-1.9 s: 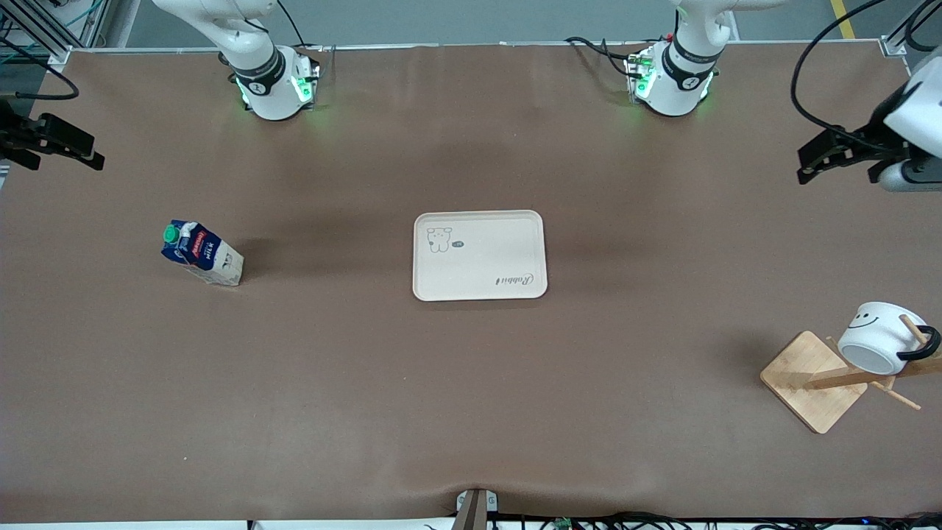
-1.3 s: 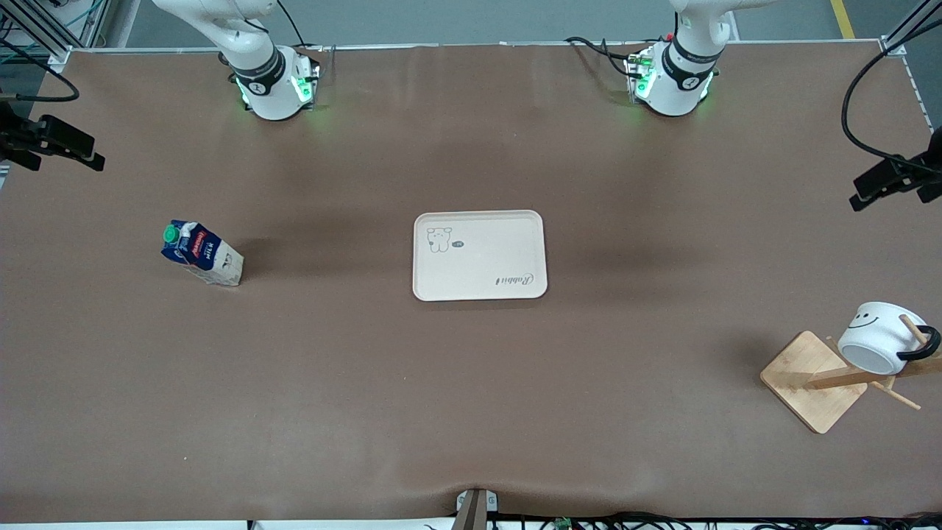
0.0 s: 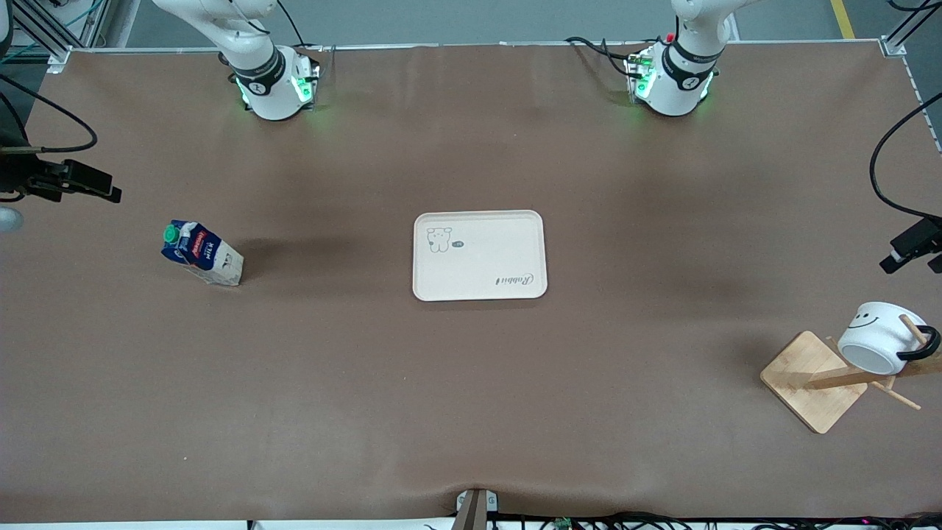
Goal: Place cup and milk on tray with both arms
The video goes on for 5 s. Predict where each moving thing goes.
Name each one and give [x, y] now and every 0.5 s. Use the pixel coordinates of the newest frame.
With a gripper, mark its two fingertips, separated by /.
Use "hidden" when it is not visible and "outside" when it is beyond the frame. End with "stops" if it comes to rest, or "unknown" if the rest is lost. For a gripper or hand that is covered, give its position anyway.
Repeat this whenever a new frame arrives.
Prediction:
white smiley mug: [883, 339] [883, 339] [883, 339] [884, 338] [888, 337] [883, 325] [875, 306] [851, 292] [825, 279] [786, 269] [703, 263]
robot's left gripper: [888, 270]/[932, 269] [879, 293]/[920, 299] [873, 312]/[913, 322] [876, 323]/[899, 330] [877, 326]/[883, 328] [870, 318]/[874, 319] [863, 294]/[866, 296] [863, 272]/[866, 273] [829, 262]/[832, 263] [773, 264]/[776, 263] [687, 262]/[691, 261]
robot's right gripper: [62, 196]/[117, 197] [64, 202]/[118, 203] [69, 219]/[121, 221] [79, 236]/[130, 239] [97, 243]/[144, 246] [147, 238]/[190, 240] [154, 233]/[195, 235] [160, 238]/[200, 241] [178, 239]/[201, 241] [176, 236]/[197, 237] [168, 236]/[190, 237]

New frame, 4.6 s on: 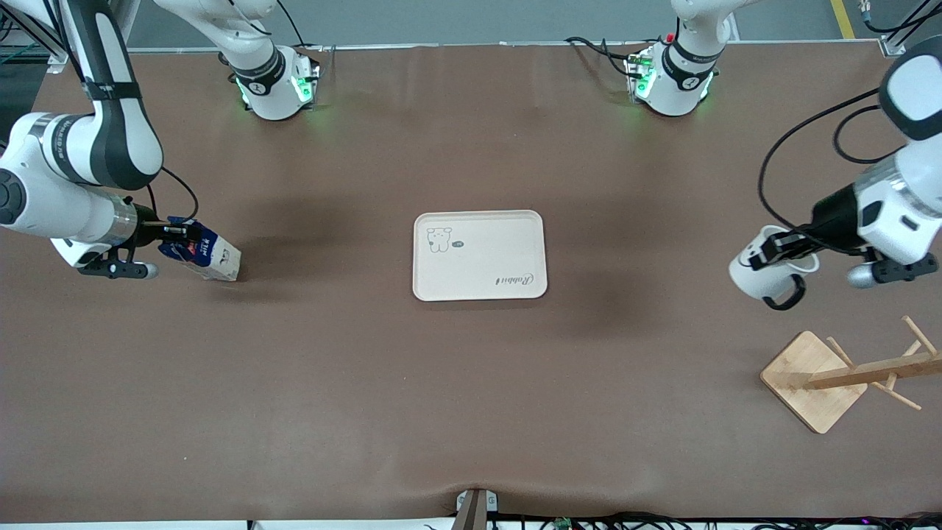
blue and white milk carton: [200, 250] [194, 249] [189, 247] [190, 236] [192, 225] [236, 228] [290, 235] [343, 242] [390, 244] [432, 244] [440, 240]
white smiley mug: [770, 268] [681, 261] [602, 245] [567, 240] [532, 235] hidden hidden hidden hidden [524, 236] [524, 236]
robot's left gripper: [754, 265]/[758, 264] [664, 261]/[668, 259] [585, 247]/[589, 245] [537, 235]/[541, 233] [510, 242]/[513, 240] [504, 245]/[506, 242] [509, 241]/[511, 239] [505, 244]/[511, 239] [493, 260]/[518, 238] [537, 269]/[570, 237] [616, 262]/[657, 233]
robot's right gripper: [173, 236]/[195, 237] [165, 235]/[187, 237] [159, 234]/[181, 235] [134, 216]/[159, 217] [147, 207]/[172, 208] [202, 207]/[226, 206] [260, 214]/[285, 214] [320, 219]/[345, 221] [374, 224]/[398, 227] [416, 232]/[439, 234] [429, 229]/[452, 229]

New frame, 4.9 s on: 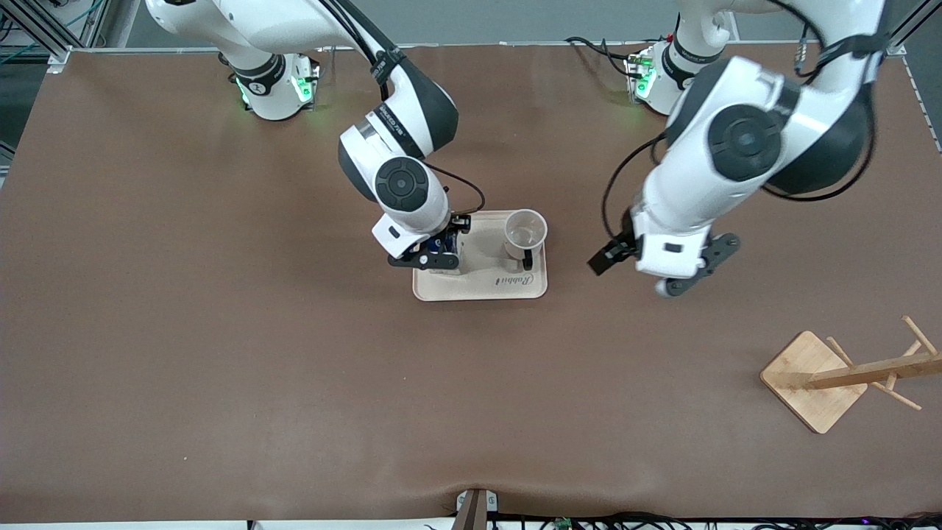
robot's left gripper: [600, 264]/[640, 234] [696, 248]/[744, 224] [779, 230]/[834, 211] [823, 209]/[884, 195] [858, 180]/[926, 172] [850, 171]/[918, 164] [846, 172]/[915, 165] stops
robot's right gripper: [428, 229]/[451, 230] [429, 229]/[452, 229] [414, 232]/[456, 232] [420, 230]/[463, 229] [413, 221]/[459, 220] [308, 216]/[360, 225] [174, 182]/[229, 200] [99, 133]/[158, 153] [44, 148]/[108, 154] [31, 153]/[97, 151] [10, 152]/[77, 152]

